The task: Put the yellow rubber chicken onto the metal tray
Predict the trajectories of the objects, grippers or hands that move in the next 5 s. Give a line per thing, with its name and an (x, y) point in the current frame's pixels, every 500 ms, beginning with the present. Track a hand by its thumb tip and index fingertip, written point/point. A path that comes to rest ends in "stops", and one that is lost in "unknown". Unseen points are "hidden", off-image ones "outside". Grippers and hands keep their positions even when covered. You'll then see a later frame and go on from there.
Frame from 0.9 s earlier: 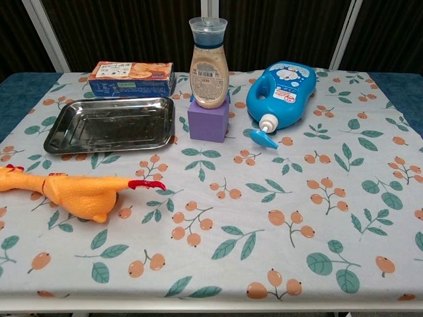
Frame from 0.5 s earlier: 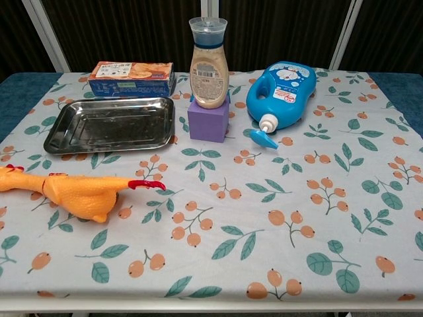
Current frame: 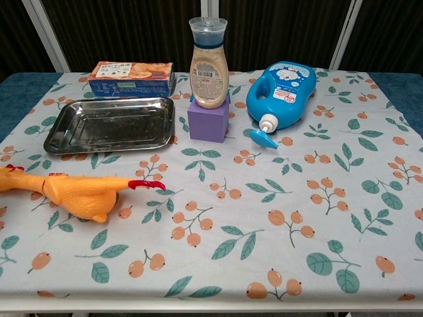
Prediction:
yellow rubber chicken: (73, 192) (73, 192) (73, 192) (73, 186) (82, 161) (116, 114) (145, 88) (161, 78) (156, 73) (152, 76) (153, 79)
left robot hand: outside (35, 199)/(65, 148) (44, 203)/(67, 165) (41, 188)/(53, 171) (44, 167)/(53, 151) (77, 123)/(87, 102) (108, 97)/(118, 76) (126, 85)/(133, 67) (121, 81)/(127, 63) stops
right robot hand: outside outside outside outside outside (393, 96)/(410, 20) (325, 103)/(304, 21) (243, 111)/(189, 31) (221, 102)/(182, 36) (209, 103)/(177, 41) (208, 106)/(177, 45)

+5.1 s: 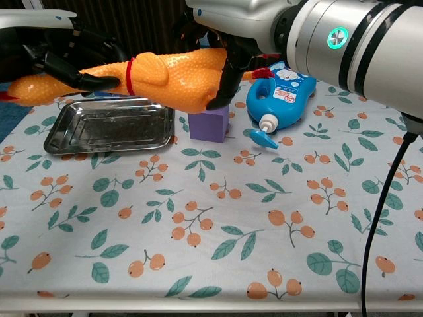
yellow rubber chicken: (153, 80) (153, 73) (150, 74) (149, 80) (150, 79) (137, 79) (97, 83) (89, 89) (102, 106) (104, 120) (104, 120)
left robot hand: (119, 83)/(126, 64) (118, 79)/(125, 61) (116, 79)/(123, 61) (115, 81)/(121, 63) (114, 82)/(121, 63) (98, 83)/(105, 65) (57, 86)/(63, 70) (56, 91)/(59, 77) (74, 108)/(80, 83) (77, 122)/(87, 84) outside
right robot hand: (208, 107)/(177, 46) (215, 102)/(178, 23) (214, 108)/(169, 20) (203, 114)/(169, 45) (203, 111)/(174, 47) (230, 92)/(207, 17) (316, 54)/(316, 0) outside outside outside outside

